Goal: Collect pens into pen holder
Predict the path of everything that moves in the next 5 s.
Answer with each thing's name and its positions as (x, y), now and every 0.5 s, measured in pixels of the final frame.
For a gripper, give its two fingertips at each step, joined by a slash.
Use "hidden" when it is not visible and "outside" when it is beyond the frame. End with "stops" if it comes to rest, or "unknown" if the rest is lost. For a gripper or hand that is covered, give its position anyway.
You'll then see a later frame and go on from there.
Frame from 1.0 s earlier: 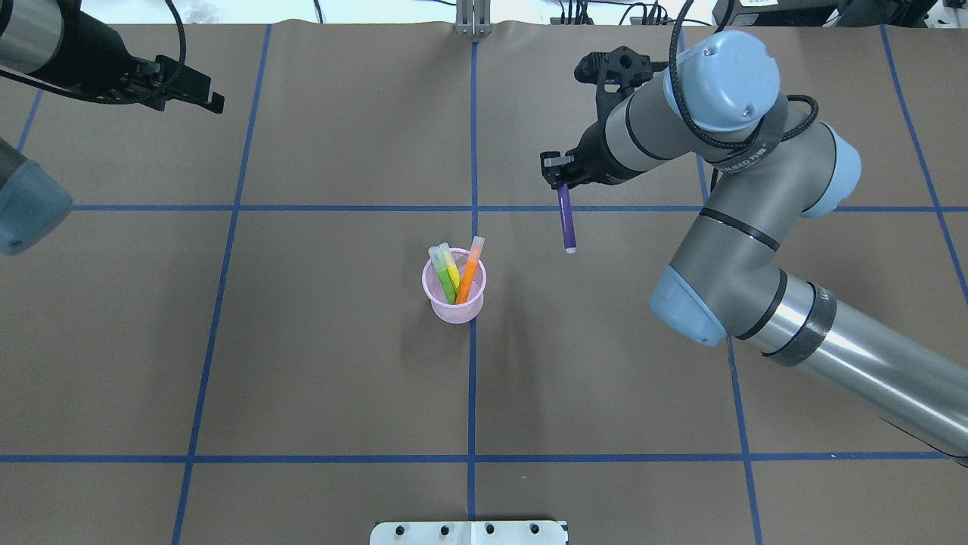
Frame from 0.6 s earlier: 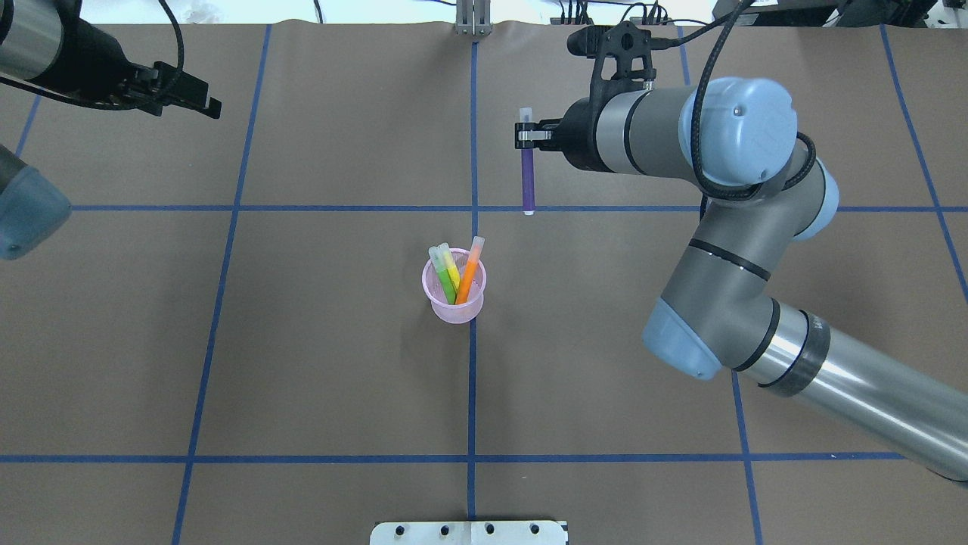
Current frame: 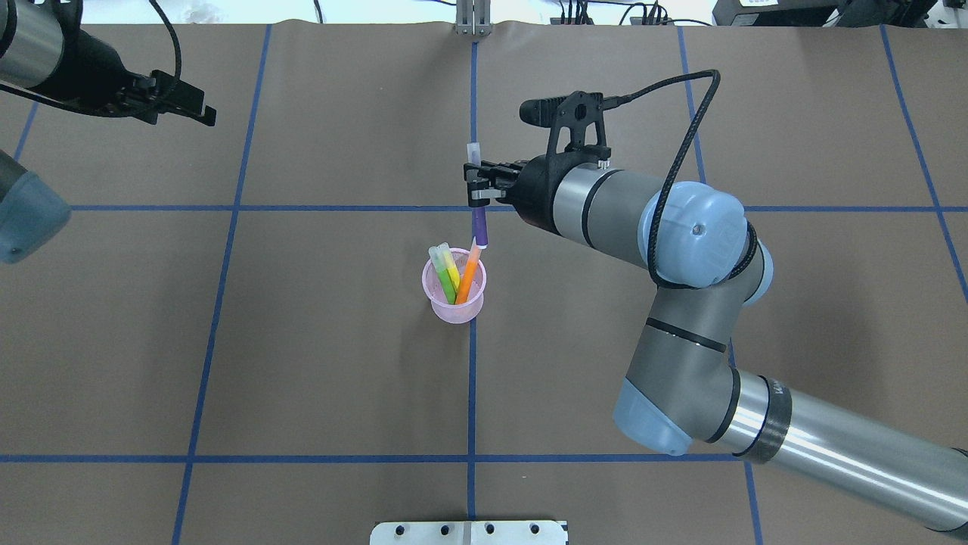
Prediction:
purple highlighter pen: (478, 197) (467, 228) (460, 249) (455, 255) (446, 255) (449, 276) stops
robot's left gripper: (159, 118)/(213, 120) (154, 125)/(208, 126) (154, 127)/(207, 129) (153, 129)/(207, 131) (153, 132)/(206, 133) (153, 133)/(207, 134) (135, 118)/(189, 117) (40, 90)/(103, 103) outside outside outside
robot's right gripper: (467, 170)/(478, 168) (453, 206)/(464, 202) (446, 226)/(456, 222) (442, 234)/(452, 230) (433, 233)/(445, 229) (411, 236)/(455, 220) (421, 220)/(480, 200) (547, 159)/(611, 148) (753, 119)/(823, 105) (936, 136)/outside outside

